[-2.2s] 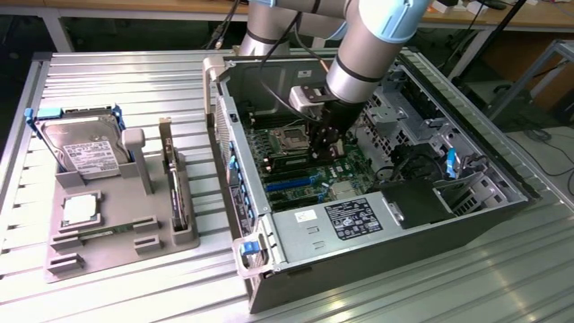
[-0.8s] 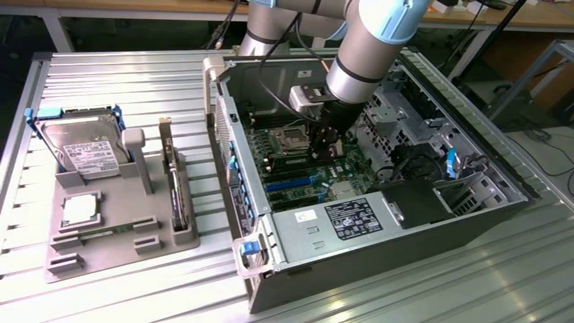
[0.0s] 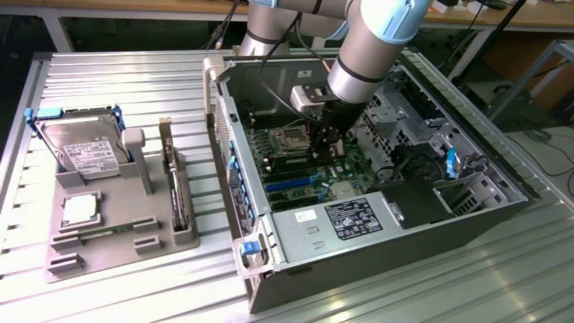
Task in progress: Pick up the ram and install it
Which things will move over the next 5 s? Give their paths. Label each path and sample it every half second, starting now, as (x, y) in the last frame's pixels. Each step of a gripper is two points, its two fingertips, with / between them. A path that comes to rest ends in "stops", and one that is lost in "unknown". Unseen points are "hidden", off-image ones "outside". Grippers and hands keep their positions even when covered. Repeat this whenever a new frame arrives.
gripper: (310, 158)/(311, 160) (310, 158)/(311, 160) (310, 159)/(311, 160) (310, 159)/(311, 160) (310, 159)/(311, 161) (310, 159)/(311, 161) (311, 153)/(314, 158) (318, 144)/(318, 144) (318, 144)/(318, 144) (319, 146)/(319, 146) (323, 146)/(323, 147)

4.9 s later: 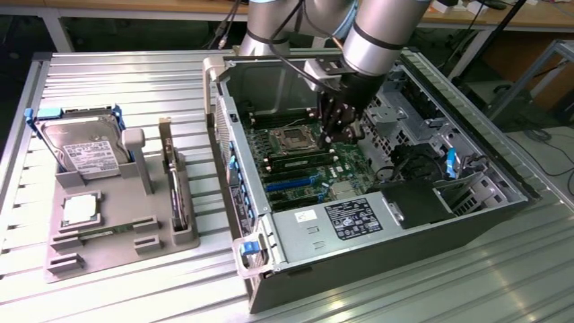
gripper: (323, 146)/(323, 146) (323, 149)/(323, 149) (333, 149)/(333, 149) (330, 148)/(330, 148) (330, 150)/(330, 151) (329, 151)/(329, 151) (320, 149)/(320, 149) (306, 151)/(306, 151) (293, 153)/(293, 153) (282, 155)/(282, 155) (280, 161)/(280, 162)

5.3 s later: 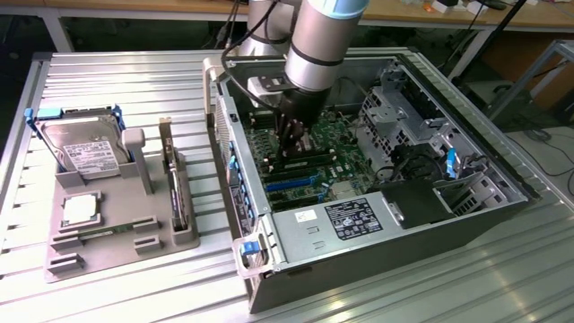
gripper: (281, 160)/(282, 160) (296, 157)/(296, 157) (316, 154)/(317, 154) (333, 145)/(333, 146) (340, 130)/(340, 130) (343, 123)/(343, 123) stops

